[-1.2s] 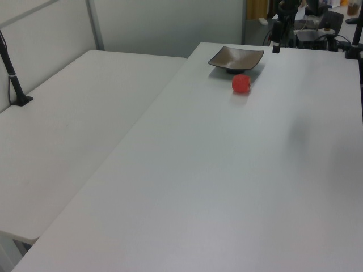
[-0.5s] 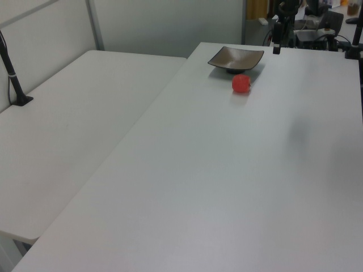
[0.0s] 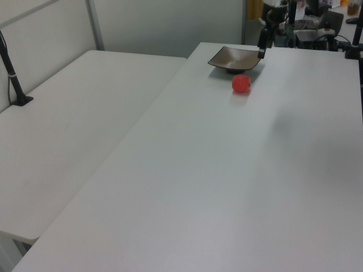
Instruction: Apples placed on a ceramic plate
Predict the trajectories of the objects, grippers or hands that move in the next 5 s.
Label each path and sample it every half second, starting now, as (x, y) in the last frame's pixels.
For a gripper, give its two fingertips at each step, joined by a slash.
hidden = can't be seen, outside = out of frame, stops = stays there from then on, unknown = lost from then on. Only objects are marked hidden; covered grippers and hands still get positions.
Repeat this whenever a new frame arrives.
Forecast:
red apple: (241, 83) (241, 83) (241, 83) (241, 83) (241, 83) (241, 83) (240, 75) (242, 58) (242, 54) (237, 52) (234, 54)
robot gripper: (261, 57)/(269, 48) (246, 64)/(255, 53) (237, 76)/(247, 64) (236, 85)/(245, 72) (238, 85)/(245, 75) (240, 86)/(245, 79) (240, 80)/(244, 73) (241, 63)/(245, 56) (241, 58)/(245, 51) (240, 58)/(245, 50) (239, 59)/(246, 48)

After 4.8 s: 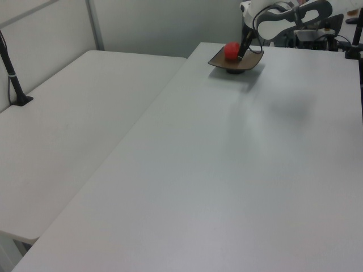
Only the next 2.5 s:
red apple: (233, 51) (238, 61) (236, 57) (239, 61) (235, 58) (239, 59)
robot gripper: (239, 60)/(246, 49) (238, 57)/(246, 47) (240, 55)/(248, 44) (248, 55)/(255, 44) (260, 61)/(268, 51) (273, 57)/(280, 48)

